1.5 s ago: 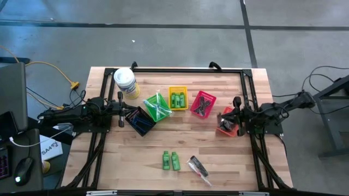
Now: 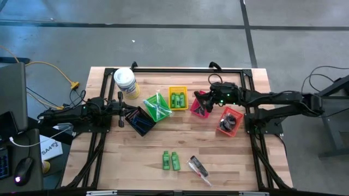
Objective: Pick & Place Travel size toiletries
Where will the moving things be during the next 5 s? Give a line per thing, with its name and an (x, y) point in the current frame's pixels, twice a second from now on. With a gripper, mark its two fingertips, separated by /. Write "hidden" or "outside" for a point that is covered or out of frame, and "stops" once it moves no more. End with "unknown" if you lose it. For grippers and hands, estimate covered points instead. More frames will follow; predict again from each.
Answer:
robot's right gripper: (199, 96)/(199, 96) (201, 97)/(201, 97) (202, 100)/(202, 100) (203, 102)/(203, 102) (201, 100)/(201, 100) (193, 103)/(193, 103) (218, 104)/(218, 104) (228, 111)/(228, 111) (227, 113)/(227, 113) (220, 116)/(220, 116) (219, 114)/(219, 114)

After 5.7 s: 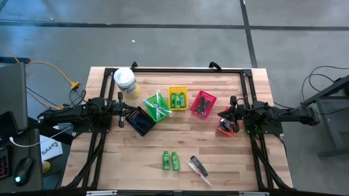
small green bottle: (166, 161) (166, 161) (166, 161) (166, 161) (166, 161) (166, 161) (166, 161) (166, 161) (166, 161) (166, 161) (159, 157)
robot's left gripper: (138, 108)/(138, 108) (138, 108)/(138, 108) (138, 109)/(138, 109) (138, 109)/(138, 109) (138, 111)/(138, 111) (147, 114)/(147, 114) (166, 128)/(166, 128) (178, 144)/(174, 149) (179, 153)/(171, 162) (182, 157)/(173, 165) (182, 159)/(173, 166)

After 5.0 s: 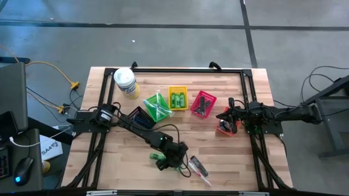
small green bottle: (176, 161) (174, 162) hidden (165, 142) (157, 127) (148, 112) (143, 104) (142, 106) (141, 108) (147, 105) (154, 101)
robot's left gripper: (182, 159)/(173, 166) (178, 161)/(174, 164) (178, 154)/(174, 157) (169, 138)/(165, 142) (151, 124)/(149, 129) (143, 113)/(142, 118) (141, 104)/(141, 109) (142, 107)/(142, 111) (142, 107)/(142, 111) (142, 107)/(142, 111) (145, 100)/(146, 104)

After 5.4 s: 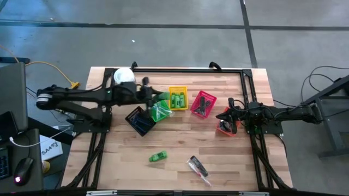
small green bottle: (160, 97) (168, 98) (176, 99) hidden hidden hidden hidden hidden hidden hidden hidden
robot's left gripper: (163, 93)/(164, 97) (174, 88)/(173, 92) (181, 92)/(179, 95) (182, 95)/(179, 98) stops

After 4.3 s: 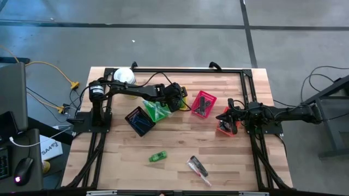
robot's left gripper: (183, 96)/(178, 98) (183, 96)/(179, 99) (183, 94)/(178, 98) (183, 90)/(178, 94) (165, 87)/(164, 97) (145, 99)/(145, 105) (136, 107)/(136, 107) (136, 109)/(136, 109) (136, 113)/(136, 113) (137, 119)/(137, 119) (139, 119)/(139, 119)

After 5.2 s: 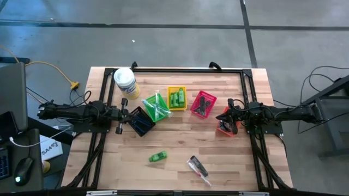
robot's right gripper: (216, 118)/(216, 118) (216, 118)/(216, 118) (216, 119)/(216, 119) (211, 123)/(211, 123) (202, 145)/(202, 145) (200, 168)/(200, 168) (200, 177)/(201, 171) (200, 182)/(201, 176) (198, 180)/(198, 174) (200, 179)/(200, 174) (197, 174)/(198, 168)

